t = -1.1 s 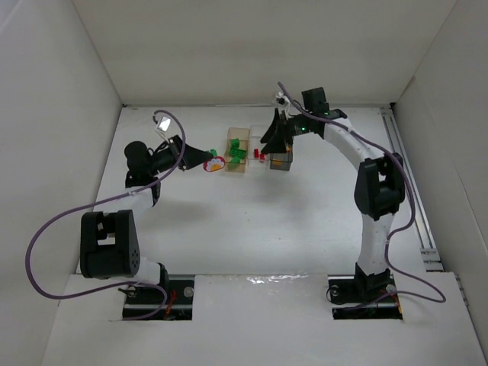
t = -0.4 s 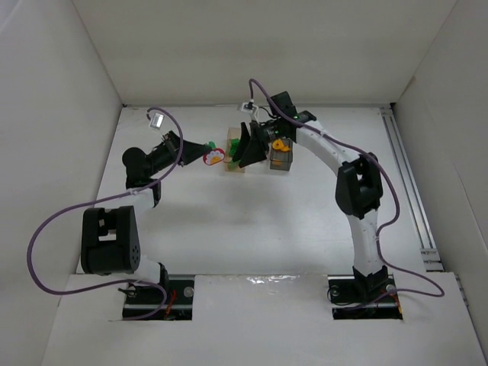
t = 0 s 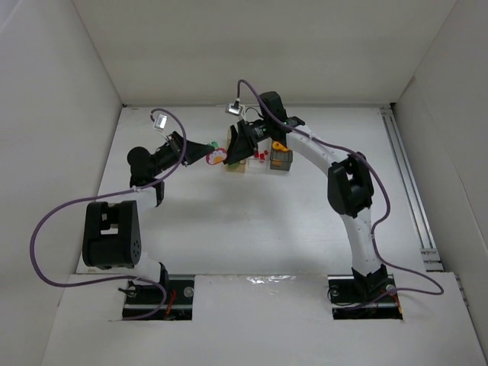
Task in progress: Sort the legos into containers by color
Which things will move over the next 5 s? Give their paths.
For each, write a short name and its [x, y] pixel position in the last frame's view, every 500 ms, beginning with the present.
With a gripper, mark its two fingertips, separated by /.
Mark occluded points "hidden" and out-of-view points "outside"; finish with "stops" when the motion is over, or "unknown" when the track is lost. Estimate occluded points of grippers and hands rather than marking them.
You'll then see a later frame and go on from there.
red flower-printed lego: [217, 156] [223, 162] [223, 162] [221, 175] [244, 154] [258, 134] [265, 131] [265, 133] [258, 140] [262, 142] [262, 143]
small green lego brick: [213, 146] [220, 152] [220, 151] [217, 138] [212, 142] [238, 125] hidden [232, 162] stops
robot's left gripper: [212, 146]/[213, 146] [219, 152]/[220, 152] [219, 151]/[220, 150] [217, 142]/[219, 141] [208, 141]/[210, 140] [231, 123]/[238, 124] [230, 149]/[236, 150] [225, 144]/[247, 146] [169, 98]/[195, 97] [172, 125]/[197, 123] [166, 147]/[192, 143]
robot's right gripper: [228, 163]/[223, 162] [224, 159]/[222, 159] [222, 160]/[220, 159] [223, 169]/[221, 168] [241, 161]/[239, 161] [257, 135]/[261, 133] [265, 132]/[270, 127] [266, 133]/[272, 129] [256, 140]/[261, 135] [254, 143]/[268, 132] [327, 119]/[350, 111]

